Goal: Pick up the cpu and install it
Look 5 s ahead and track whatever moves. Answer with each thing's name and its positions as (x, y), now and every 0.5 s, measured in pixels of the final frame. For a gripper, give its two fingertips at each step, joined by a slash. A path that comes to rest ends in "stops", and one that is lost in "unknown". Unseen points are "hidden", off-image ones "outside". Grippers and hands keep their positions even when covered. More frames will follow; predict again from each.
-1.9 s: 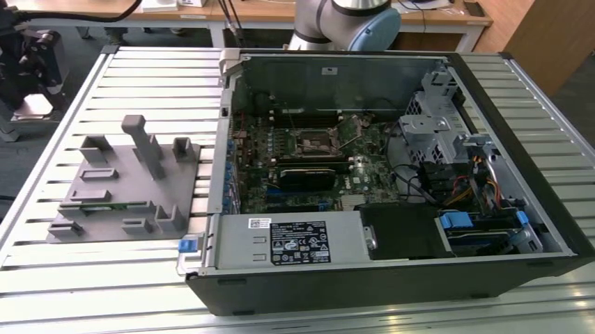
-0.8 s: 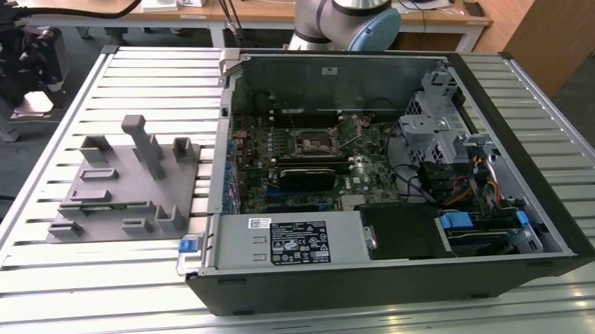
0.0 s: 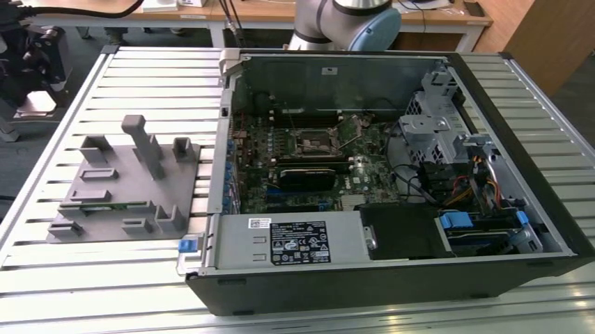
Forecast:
silver square CPU: (36, 103) (39, 103) (42, 103) (44, 103) (48, 103) (52, 103) (56, 103) (59, 103) (63, 103) (67, 103) (72, 103)
gripper: (65, 107)/(29, 107) (68, 107)/(32, 107) (70, 107)/(34, 107) (73, 107)/(37, 107) (76, 107)/(41, 107) (80, 107)/(44, 107) (83, 107)/(47, 107) (87, 107)/(51, 106) (91, 107)/(55, 106) (95, 107)/(59, 106) (98, 107)/(62, 106)

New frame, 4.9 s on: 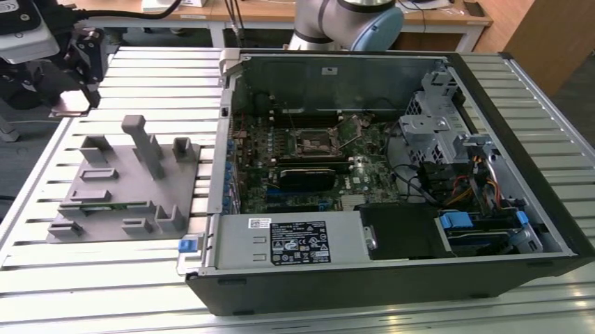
silver square CPU: (71, 103) (77, 103) (83, 102) (90, 102) (95, 102) (96, 101) (99, 100) (104, 100) (111, 100) (117, 100) (122, 100)
gripper: (97, 107)/(62, 106) (102, 107)/(66, 106) (108, 107)/(72, 106) (114, 106)/(79, 106) (119, 106)/(84, 105) (119, 104)/(84, 104) (123, 104)/(88, 104) (130, 104)/(95, 104) (135, 104)/(100, 104) (140, 104)/(106, 103) (147, 104)/(112, 103)

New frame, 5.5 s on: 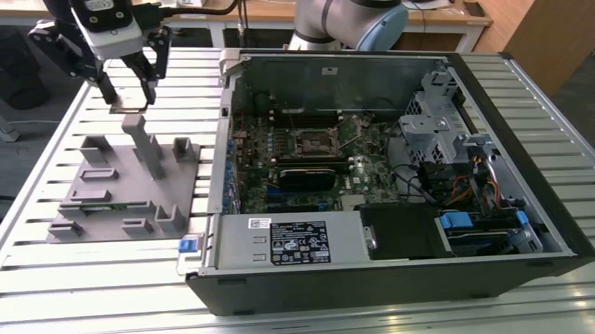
silver square CPU: (128, 100) (135, 100) (142, 100) (148, 100) (155, 100) (161, 100) (167, 100) (173, 100) (179, 99) (185, 99) (191, 99)
gripper: (153, 104)/(118, 103) (159, 104)/(125, 103) (166, 104)/(131, 103) (172, 104)/(138, 103) (177, 104)/(143, 103) (183, 104)/(149, 103) (189, 104)/(155, 103) (195, 104)/(161, 103) (200, 104)/(167, 103) (206, 104)/(173, 103) (212, 104)/(178, 103)

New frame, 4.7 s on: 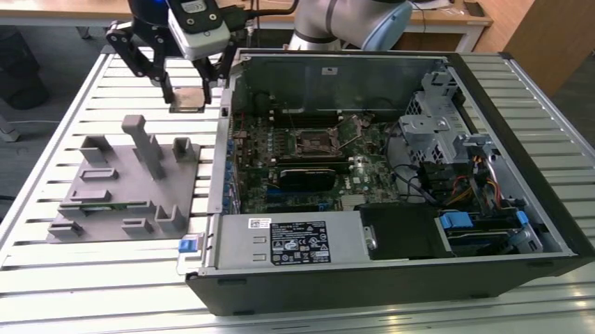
silver square CPU: (188, 99) (193, 99) (198, 99) (203, 99) (209, 99) (214, 99) (218, 99) (223, 99) (227, 99) (231, 99) (236, 99)
gripper: (208, 104)/(175, 103) (214, 104)/(180, 103) (219, 103)/(186, 103) (224, 103)/(191, 103) (229, 103)/(197, 103) (233, 103)/(201, 103) (238, 103)/(205, 103) (241, 103)/(209, 103) (246, 103)/(214, 103) (249, 103)/(217, 102) (255, 103)/(222, 102)

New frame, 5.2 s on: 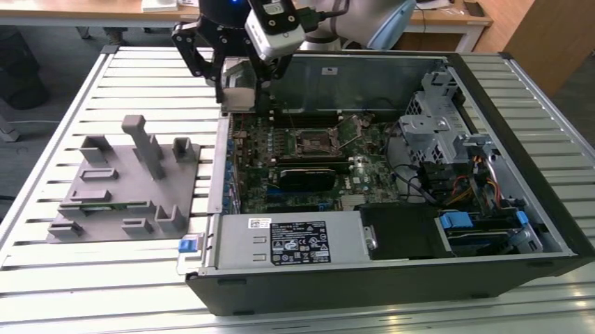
silver square CPU: (238, 99) (249, 99) (258, 99) (263, 99) (268, 99) (273, 99) (279, 99) (285, 99) (289, 98) (291, 96) (293, 93)
gripper: (257, 103)/(225, 102) (267, 103)/(235, 102) (274, 103)/(243, 102) (280, 103)/(248, 102) (285, 103)/(254, 102) (290, 103)/(259, 102) (295, 103)/(264, 102) (302, 103)/(271, 102) (303, 102)/(272, 101) (303, 97)/(273, 96) (306, 94)/(276, 94)

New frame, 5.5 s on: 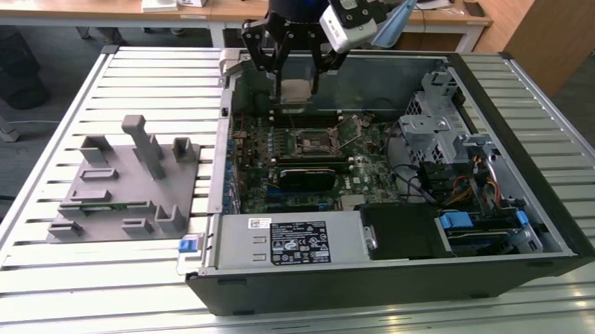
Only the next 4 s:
silver square CPU: (296, 91) (297, 91) (298, 91) (301, 91) (303, 91) (306, 91) (308, 91) (311, 92) (314, 92)
gripper: (310, 94)/(280, 94) (311, 94)/(282, 95) (313, 94)/(283, 95) (314, 94)/(285, 95) (317, 95)/(287, 95) (320, 95)/(290, 95) (322, 95)/(293, 95) (326, 95)/(296, 95) (328, 95)/(299, 95)

